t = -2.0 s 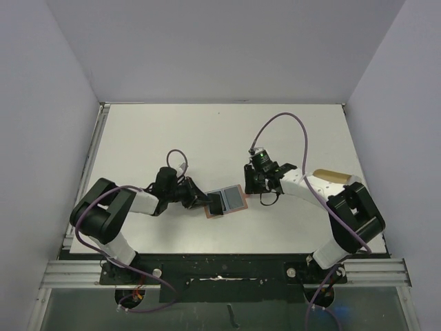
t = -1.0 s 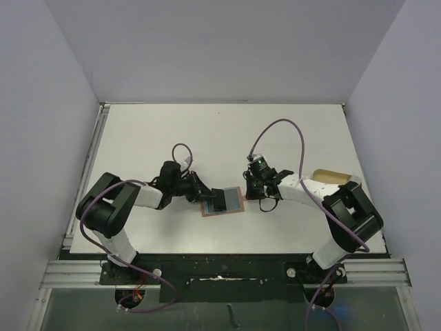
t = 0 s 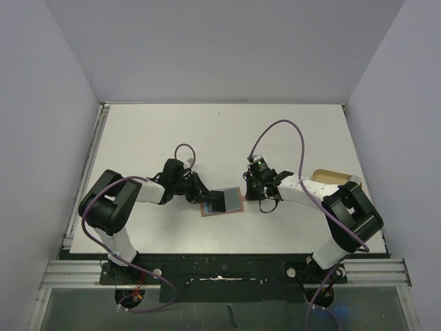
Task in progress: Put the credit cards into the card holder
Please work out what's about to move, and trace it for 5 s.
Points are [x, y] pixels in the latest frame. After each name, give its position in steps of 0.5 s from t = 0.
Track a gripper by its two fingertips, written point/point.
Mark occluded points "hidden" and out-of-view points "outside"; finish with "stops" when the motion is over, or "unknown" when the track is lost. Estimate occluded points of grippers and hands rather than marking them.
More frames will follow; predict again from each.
robot's right gripper: [247, 198]/[248, 198] [247, 198]/[248, 198] [247, 198]/[248, 198] [248, 198]/[252, 198] [241, 191]/[245, 191] [241, 195]/[242, 195] stops

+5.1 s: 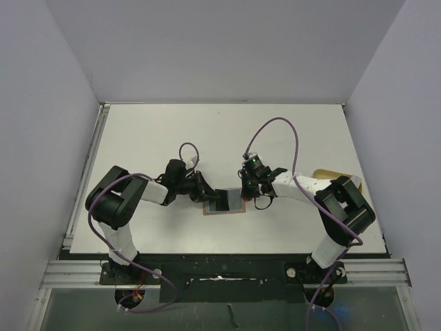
black credit card: [222, 200] [221, 200] [221, 200] [220, 200] [219, 200] [218, 200] [215, 201] [210, 201] stops
robot's left gripper: [219, 196]/[219, 196] [219, 196]/[219, 196] [221, 197]/[222, 196] [217, 194]/[220, 192] [216, 194]/[219, 193] [219, 197]/[223, 195] [221, 199]/[226, 197] [216, 199]/[223, 197] [218, 199]/[225, 196] [224, 200]/[230, 197] [212, 195]/[221, 191]
robot's right gripper: [242, 195]/[243, 195] [242, 195]/[243, 195] [242, 195]/[243, 195] [245, 191]/[251, 191] [246, 194]/[252, 194] [248, 198]/[250, 198] [246, 198]/[247, 198] [243, 201]/[244, 201] stops

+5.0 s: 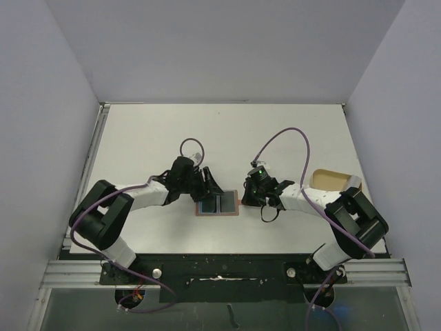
brown leather card holder: [217, 203] [217, 203] [217, 203] [219, 203] [223, 204] [227, 204] stops
robot's left gripper: [215, 196]/[223, 193] [188, 192]/[200, 187] [189, 193]/[201, 188] [197, 198]/[207, 191] [203, 199]/[210, 190] [217, 198]/[223, 190] [225, 194]/[228, 191] [226, 196]/[226, 196] stops

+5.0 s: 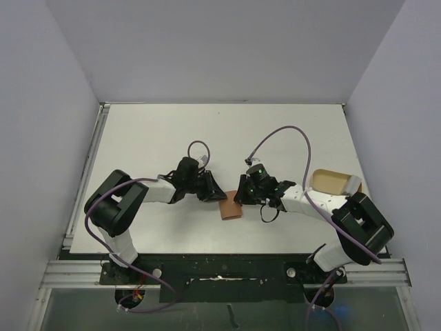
robot's left gripper: [226, 197]/[227, 197] [219, 195]/[224, 193] [215, 203]/[218, 201] [217, 202]/[219, 201] [218, 203]/[220, 202] [218, 203]/[220, 202] [220, 198]/[221, 197] [224, 198]/[225, 198] stops

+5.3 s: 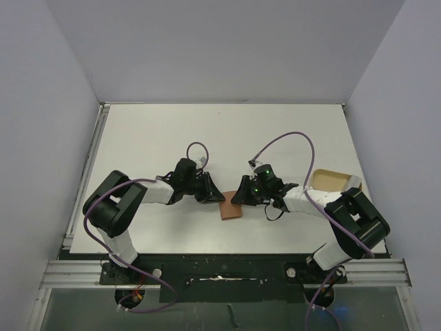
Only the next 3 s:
robot's left gripper: [224, 199]/[225, 199] [224, 199]/[225, 199] [224, 199]/[224, 199] [224, 199]/[224, 199] [211, 189]/[222, 185] [185, 161]/[201, 160] [179, 165]/[194, 164]
robot's right gripper: [232, 201]/[233, 202] [232, 202]/[233, 202] [232, 202]/[232, 202] [231, 202]/[232, 202] [231, 195]/[238, 195] [237, 169]/[261, 171] [243, 170]/[266, 174]

